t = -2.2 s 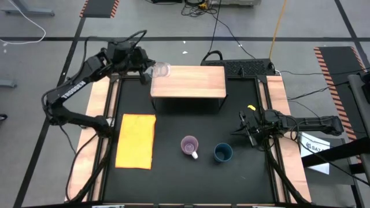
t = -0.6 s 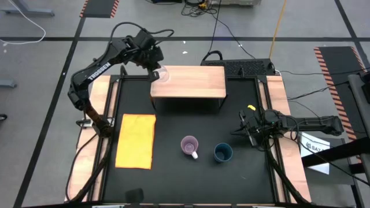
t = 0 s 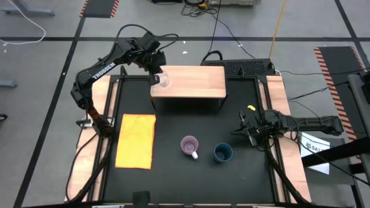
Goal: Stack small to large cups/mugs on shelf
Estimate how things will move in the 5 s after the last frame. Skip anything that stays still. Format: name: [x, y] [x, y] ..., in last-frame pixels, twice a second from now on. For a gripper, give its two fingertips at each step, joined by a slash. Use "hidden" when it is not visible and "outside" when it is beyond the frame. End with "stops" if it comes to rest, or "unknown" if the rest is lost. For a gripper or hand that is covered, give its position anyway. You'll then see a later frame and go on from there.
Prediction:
clear glass mug: [162, 80] [162, 83] [162, 84] [163, 85] [163, 87] [164, 89] [164, 87] stops
left gripper: [158, 73]/[159, 72] [157, 77]/[158, 75] [157, 77]/[158, 76] [158, 79]/[159, 77] [158, 81]/[159, 79] [158, 83]/[160, 81] [158, 81]/[160, 80] stops

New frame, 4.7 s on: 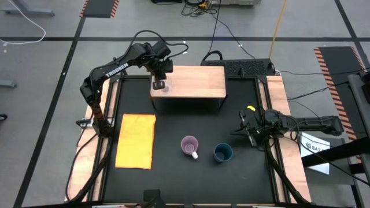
left gripper: [158, 80]/[160, 78] [158, 81]/[161, 78] [156, 83]/[163, 79] [155, 84]/[165, 79] [155, 83]/[166, 78] [155, 80]/[168, 74] [150, 80]/[164, 73] [135, 81]/[146, 71] [125, 89]/[126, 77] [120, 93]/[119, 83] [127, 95]/[127, 87]

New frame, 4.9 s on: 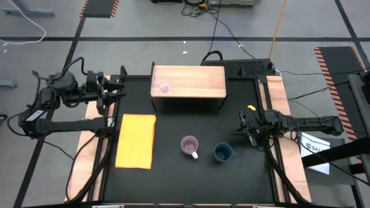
left gripper: [126, 95]/[125, 86] [132, 96]/[132, 95] [130, 102]/[130, 100] [129, 107]/[129, 106] [123, 107]/[123, 106] [116, 103]/[116, 101] [123, 112]/[123, 110] [134, 122]/[134, 121] [141, 121]/[141, 120] [145, 122]/[145, 120] [146, 122]/[146, 121]

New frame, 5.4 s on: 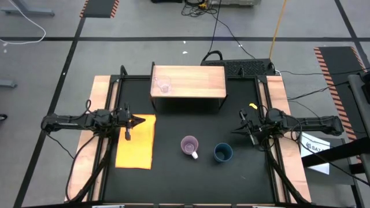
right gripper: [231, 133]/[231, 132] [232, 132]/[232, 131] [231, 130]/[231, 129] [230, 127]/[230, 126] [228, 127]/[228, 126] [227, 127]/[227, 126] [226, 126]/[226, 125] [221, 125]/[221, 124] [213, 127]/[213, 126] [206, 128]/[206, 127] [198, 128]/[198, 127]

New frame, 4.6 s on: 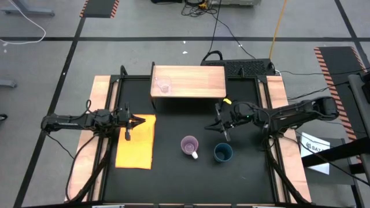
right gripper: [204, 128]/[204, 127] [197, 128]/[197, 127] [191, 129]/[191, 128] [190, 132]/[190, 130] [190, 134]/[189, 132] [187, 132]/[186, 130] [188, 137]/[186, 133] [190, 138]/[186, 132] [191, 140]/[186, 133] stops

